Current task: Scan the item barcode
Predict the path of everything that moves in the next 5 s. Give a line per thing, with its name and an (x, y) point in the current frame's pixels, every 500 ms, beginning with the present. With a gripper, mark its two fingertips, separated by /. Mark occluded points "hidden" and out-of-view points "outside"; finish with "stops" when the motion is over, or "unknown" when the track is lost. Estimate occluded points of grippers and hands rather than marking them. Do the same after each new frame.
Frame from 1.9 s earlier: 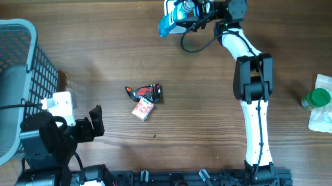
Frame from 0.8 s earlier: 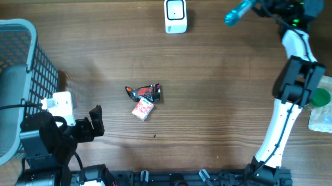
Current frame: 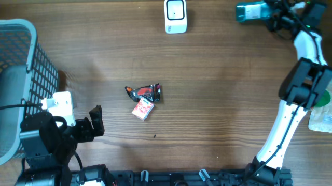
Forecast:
blue mouthwash bottle: (256, 11) (295, 40) (313, 62) (301, 76) (292, 87) stops
small red and white packet: (143, 109) (143, 109) (143, 109) (143, 109) (143, 109) (143, 109) (143, 109) (143, 109) (141, 109) (141, 108) (157, 89)
robot's left gripper: (66, 112)/(99, 108) (66, 112)/(99, 108) (66, 112)/(99, 108) (66, 112)/(99, 108) (66, 112)/(99, 108) (66, 112)/(99, 108) (66, 112)/(99, 108) (55, 113)/(90, 110) stops
robot's right gripper: (262, 0)/(260, 14) (273, 16)/(284, 30) (322, 53)/outside (326, 45)/outside (207, 41)/(235, 42) (157, 124)/(177, 109) (141, 112)/(159, 95) (141, 116)/(157, 98) (139, 125)/(153, 105) (141, 116)/(152, 104) (150, 117)/(161, 106)

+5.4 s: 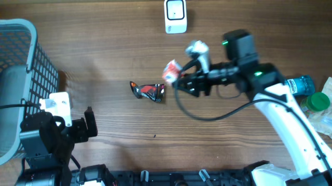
small red and white packet: (172, 71) (185, 63) (185, 62) (175, 47) hidden hidden hidden hidden hidden hidden hidden
robot's right gripper: (173, 86)/(178, 74) (189, 75)/(185, 60) (189, 75)/(185, 60) (179, 20)/(184, 23) (165, 45)/(182, 55) (160, 30)/(179, 40) (164, 34)/(177, 41) (168, 38)/(176, 42) (166, 38)/(169, 40) (159, 37)/(179, 47) (166, 40)/(177, 46)

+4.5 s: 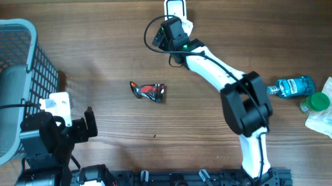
small red and white packet: hidden hidden hidden (168, 5) (169, 5) hidden hidden hidden (331, 69) stops
robot's right gripper: (159, 37)/(179, 47) (166, 40)/(177, 46) (161, 36)/(163, 39) (170, 10)/(169, 14) (171, 6)/(170, 10) (198, 21)/(200, 25) (324, 82)/(326, 91) (264, 13)/(283, 35) (154, 87)/(174, 74) (150, 101)/(164, 85) (147, 100)/(158, 85)

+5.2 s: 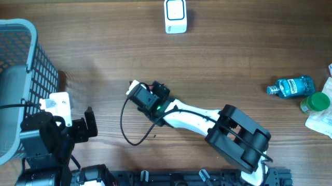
robot's right gripper: (147, 101)/(157, 86) (138, 97)/(147, 82) (141, 96)/(149, 82) (144, 88)/(148, 81) (146, 85)/(150, 79) (147, 87)/(150, 82) (149, 89)/(149, 88) (181, 34)/(181, 34) (187, 26)/(187, 26) outside outside

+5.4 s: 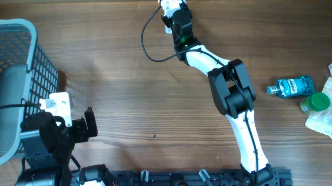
black and red snack wrapper: hidden hidden (278, 55) (315, 66) (320, 68) stops
robot's left gripper: (55, 114)/(90, 110) (55, 114)/(90, 110) (55, 114)/(90, 110) (55, 114)/(90, 110) (25, 86)/(67, 81) (7, 54)/(59, 52) (31, 60)/(82, 69) (13, 69)/(73, 75) (34, 131)/(96, 136) (39, 148)/(100, 150) (37, 151)/(100, 156)
robot's right gripper: outside (189, 3)/(190, 3) (311, 67)/(312, 67) outside outside outside (328, 131)/outside outside outside outside (302, 122)/outside

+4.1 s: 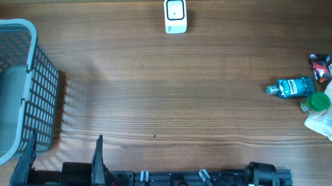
robot's left gripper: (39, 130)/(98, 136) (39, 149)/(100, 151) (37, 152)/(100, 156) (49, 127)/(103, 137) (52, 125)/(104, 135) (55, 123)/(105, 133) (82, 119)/(122, 136) (94, 93)/(124, 102) (86, 99)/(114, 99) stops
robot's right gripper: outside outside (288, 109)/(316, 103) (263, 89)/(284, 88) (256, 91)/(273, 98) stops

